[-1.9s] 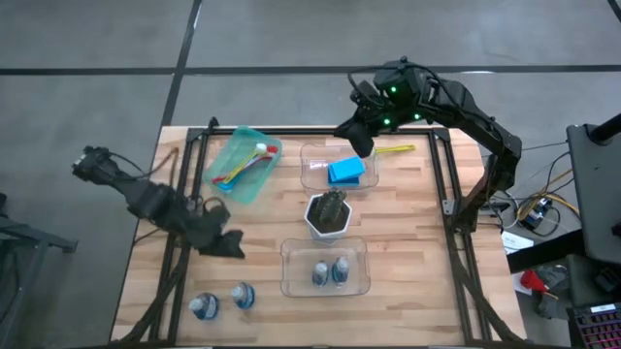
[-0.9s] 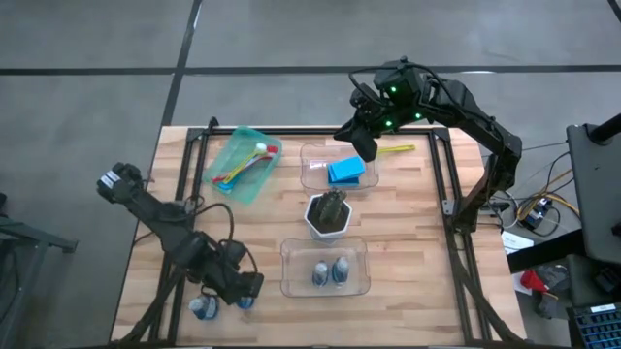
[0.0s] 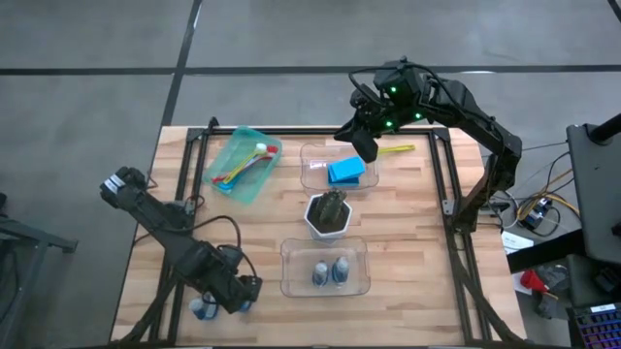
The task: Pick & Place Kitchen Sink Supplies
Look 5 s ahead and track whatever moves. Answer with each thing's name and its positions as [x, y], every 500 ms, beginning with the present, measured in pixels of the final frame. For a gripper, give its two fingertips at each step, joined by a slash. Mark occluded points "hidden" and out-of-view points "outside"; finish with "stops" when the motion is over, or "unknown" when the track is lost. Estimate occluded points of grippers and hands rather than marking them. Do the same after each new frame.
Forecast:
blue dish soap bottle: [244, 296] [242, 298] hidden hidden [248, 292] [258, 281] [275, 262] [282, 253] [289, 247] [295, 251] [295, 253]
robot's left gripper: [228, 287]/[245, 292] [226, 291]/[243, 296] [226, 295]/[243, 301] [230, 296]/[240, 299] [235, 290]/[245, 293] [247, 272]/[256, 274] [258, 252]/[266, 254] [275, 229]/[283, 231] [275, 233]/[283, 236] [283, 241]/[291, 245] [284, 243]/[294, 247]
robot's right gripper: [335, 139]/[335, 137] [335, 139]/[335, 137] [335, 139]/[335, 137] [335, 139]/[335, 137] [335, 139]/[336, 137] [340, 140]/[341, 137] [360, 131]/[360, 128] stops

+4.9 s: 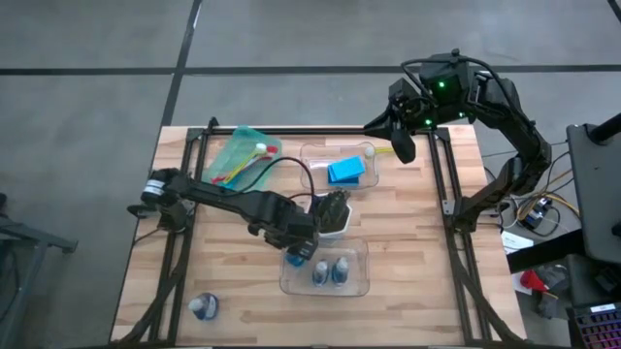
robot's left gripper: [285, 243]/[293, 247] [287, 243]/[301, 249] [279, 244]/[292, 250] [234, 265]/[248, 272] [193, 291]/[207, 300] [187, 295]/[202, 303] [190, 311]/[205, 320] [190, 309]/[204, 317] [186, 298]/[200, 307] [193, 304]/[208, 313] [193, 311]/[205, 318]

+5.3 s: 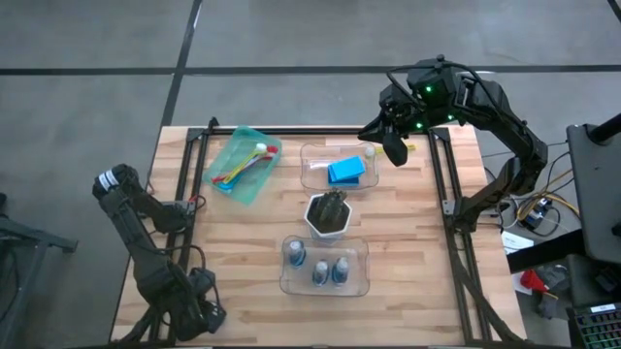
blue dish soap bottle: [207, 309] [235, 302] [261, 293] [269, 284] [277, 275] [285, 270] [293, 272] [297, 274] stops
robot's left gripper: [196, 314]/[203, 318] [209, 309]/[217, 313] [244, 284]/[251, 288] [266, 257]/[273, 262] [276, 258]/[281, 263] [268, 256]/[274, 262] [278, 259]/[284, 265] [285, 261]/[291, 268] [291, 260]/[298, 268] [289, 261]/[296, 269] [279, 231]/[282, 235]
robot's right gripper: [358, 139]/[358, 136] [358, 139]/[358, 136] [358, 139]/[358, 136] [358, 139]/[358, 136] [358, 139]/[358, 136] [358, 140]/[359, 136] [357, 140]/[357, 137] [356, 144]/[356, 141] [359, 141]/[360, 138] [370, 136]/[370, 133] [379, 138]/[379, 135]

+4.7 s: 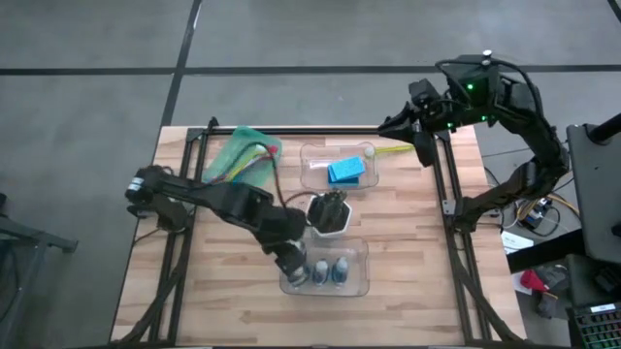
robot's left gripper: [287, 253]/[293, 262] [276, 223]/[276, 223] [256, 184]/[256, 184] [240, 178]/[240, 178] [241, 180]/[241, 181] [239, 187]/[239, 188] [239, 196]/[239, 197] [243, 200]/[243, 200] [241, 194]/[241, 195] [236, 188]/[236, 188] [240, 192]/[240, 192]
robot's right gripper: [377, 135]/[377, 132] [376, 134]/[376, 133] [380, 132]/[380, 132] [404, 144]/[404, 144] [402, 171]/[402, 171] [408, 183]/[408, 183] [400, 200]/[400, 200] [393, 204]/[393, 204] [391, 201]/[391, 201] [406, 158]/[406, 158] [395, 122]/[395, 122]

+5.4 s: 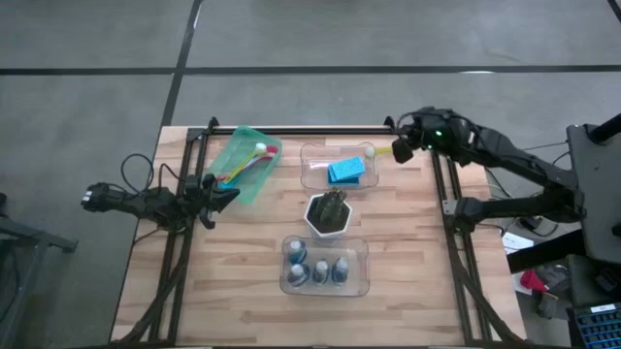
yellow dish brush: [387, 149] [387, 149] [387, 149] [387, 149] [387, 148] [388, 146] [385, 135] [365, 114] [344, 94] [315, 97] [278, 121]
robot's left gripper: [240, 192]/[240, 192] [238, 190]/[238, 190] [238, 190]/[238, 190] [238, 190]/[238, 190] [238, 189]/[238, 189] [238, 189]/[238, 189] [238, 189]/[238, 189] [238, 189]/[238, 189] [238, 188]/[238, 188] [237, 186]/[237, 186] [233, 177]/[231, 180]
robot's right gripper: [400, 129]/[401, 129] [386, 144]/[389, 142] [388, 154]/[392, 146] [391, 154]/[392, 146] [388, 153]/[389, 147] [388, 152]/[389, 150] [387, 139]/[388, 139] [380, 101]/[381, 100] [353, 89]/[354, 88] [309, 98]/[309, 98] [271, 136]/[272, 135]

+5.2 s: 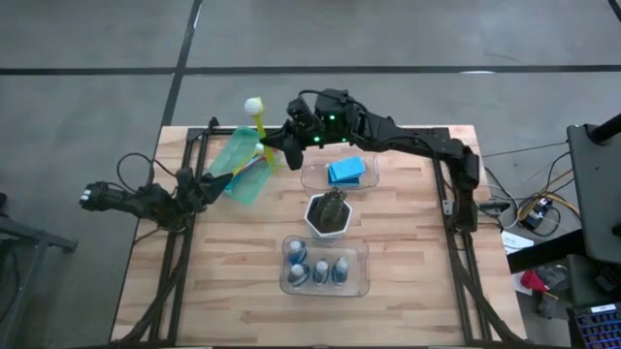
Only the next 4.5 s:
yellow dish brush: [261, 132] [242, 141] [238, 142] [238, 142] [236, 143] [235, 143] [236, 149] [230, 157] [218, 160] [221, 165]
robot's left gripper: [235, 177]/[234, 181] [243, 175]/[244, 182] [248, 173]/[248, 180] [257, 174]/[259, 181] [251, 171]/[252, 175] [251, 174]/[251, 174] [245, 176]/[245, 176] [229, 188]/[230, 188] [213, 189]/[213, 189] [208, 186]/[209, 186]
robot's right gripper: [262, 139]/[262, 139] [239, 151]/[240, 151] [238, 149]/[238, 149] [237, 148]/[237, 148] [237, 152]/[237, 152] [237, 152]/[238, 151] [241, 140]/[243, 134] [244, 136]/[246, 128] [244, 137]/[245, 129] [242, 141]/[244, 133]

